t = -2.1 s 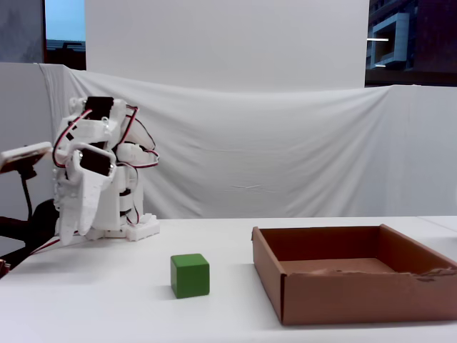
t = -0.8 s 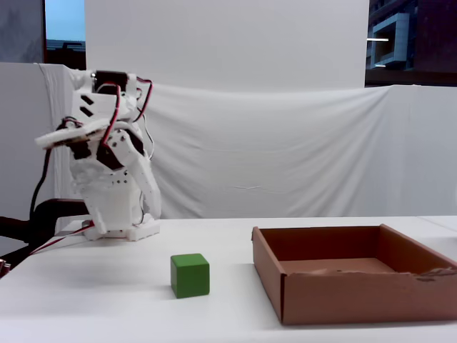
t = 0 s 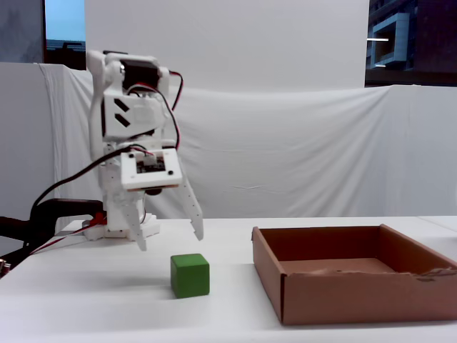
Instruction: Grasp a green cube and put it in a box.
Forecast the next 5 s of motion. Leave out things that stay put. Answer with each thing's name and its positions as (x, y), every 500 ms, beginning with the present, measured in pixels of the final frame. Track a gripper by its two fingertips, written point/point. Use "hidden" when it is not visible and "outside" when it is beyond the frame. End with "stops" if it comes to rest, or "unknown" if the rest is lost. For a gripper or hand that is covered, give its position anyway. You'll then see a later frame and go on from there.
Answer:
green cube: (190, 275) (190, 275) (190, 275) (190, 275) (190, 275) (190, 275) (190, 273) (191, 270) (191, 267) (206, 243) (227, 215)
white robot gripper: (144, 249)/(200, 239) (148, 265)/(204, 254) (159, 267)/(215, 256) (161, 279)/(216, 267) (167, 279)/(220, 267) (168, 281)/(212, 271) (169, 278)/(210, 270) (171, 275)/(210, 267) (172, 272)/(210, 264) (187, 248)/(222, 236) (209, 221)/(241, 204)

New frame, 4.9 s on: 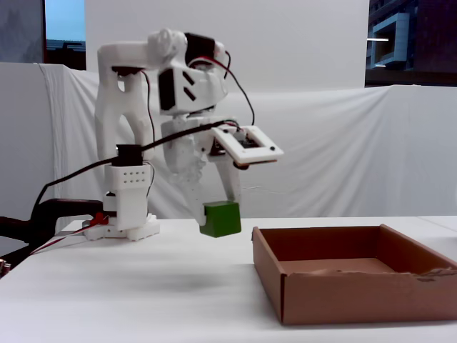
green cube: (221, 219) (251, 199) (276, 201) (284, 220) (292, 238) (294, 252) stops
white robot gripper: (203, 224)/(235, 208) (236, 206)/(264, 190) (262, 207)/(288, 191) (271, 226)/(296, 210) (279, 244)/(303, 228) (283, 258)/(305, 243) (284, 260)/(306, 245) (245, 217)/(277, 209) (185, 220)/(220, 215) (122, 238)/(158, 234) (88, 253)/(123, 254)

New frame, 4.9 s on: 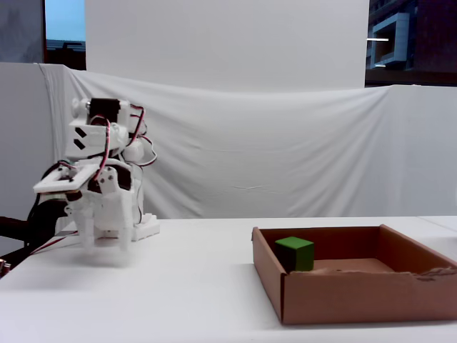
white robot gripper: (89, 254)/(125, 256) (82, 249)/(115, 249) (77, 247)/(109, 244) stops

